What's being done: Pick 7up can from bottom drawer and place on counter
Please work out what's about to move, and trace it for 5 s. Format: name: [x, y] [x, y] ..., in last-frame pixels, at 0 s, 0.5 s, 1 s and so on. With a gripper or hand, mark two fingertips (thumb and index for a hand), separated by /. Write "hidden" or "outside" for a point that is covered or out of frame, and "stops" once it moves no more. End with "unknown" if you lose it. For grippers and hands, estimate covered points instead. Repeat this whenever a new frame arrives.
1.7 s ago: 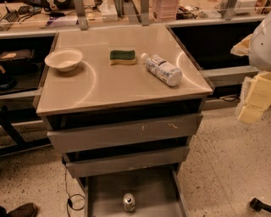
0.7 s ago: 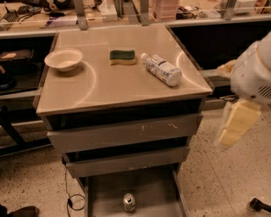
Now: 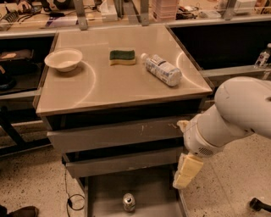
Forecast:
robot gripper: [176, 187]/[177, 123] [166, 194]/[168, 132] [149, 204]/[152, 146] [134, 213]/[138, 159] [132, 214]/[136, 161] [130, 215]/[135, 168] [129, 215]/[134, 173] [129, 215]/[133, 176] [128, 215]/[134, 180] [128, 215]/[135, 183] [128, 215]/[135, 184]
human hand: outside outside outside outside [0, 171]/[0, 174] [5, 175]/[0, 177] outside outside [6, 165]/[0, 169] [13, 164]/[2, 169] outside

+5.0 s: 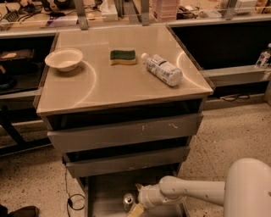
silver and green 7up can: [129, 202] [129, 202] [129, 202] [129, 202] [129, 202] [129, 202] [129, 202] [129, 202] [128, 201] [127, 199] [126, 197]
robot gripper: [128, 215]/[135, 184] [126, 215]/[134, 183] [125, 215]/[133, 181] [124, 214]/[132, 181] [123, 215]/[131, 184] [123, 215]/[131, 187] [122, 211]/[130, 190] [122, 207]/[128, 193] [121, 206]/[128, 191] [119, 204]/[127, 189] [117, 201]/[126, 187]
human hand: outside outside outside [12, 173]/[2, 177] [7, 177]/[1, 180] [2, 180]/[0, 183] outside outside outside outside outside

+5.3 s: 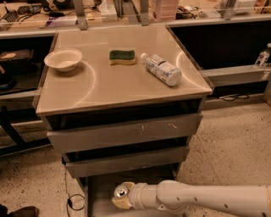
silver and green 7up can: [122, 195] [123, 192] [123, 188] [122, 176] [122, 169] [122, 165] [121, 151] [118, 134] [119, 126] [116, 103] [116, 94]
robot gripper: [113, 200]/[123, 184] [113, 197]/[124, 181] [113, 193]/[123, 177] [111, 182]/[123, 163] [111, 175]/[123, 156] [111, 171]/[124, 150] [108, 159]/[122, 136] [105, 143]/[119, 119] [105, 134]/[120, 110] [102, 112]/[118, 86] [102, 103]/[118, 75]

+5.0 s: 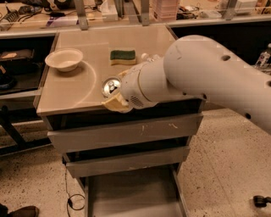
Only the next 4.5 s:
silver and green 7up can: [116, 94] [109, 80] [100, 67] [93, 70] [87, 73] [83, 74] [83, 73] [83, 73] [83, 74] [83, 76]
robot gripper: [102, 103]/[118, 75] [94, 87]/[110, 61] [83, 72]/[100, 49] [78, 74]/[95, 52] [73, 76]/[89, 55] [70, 76]/[86, 57] [70, 75]/[86, 56] [70, 75]/[86, 56] [71, 80]/[87, 53] [72, 86]/[89, 49]

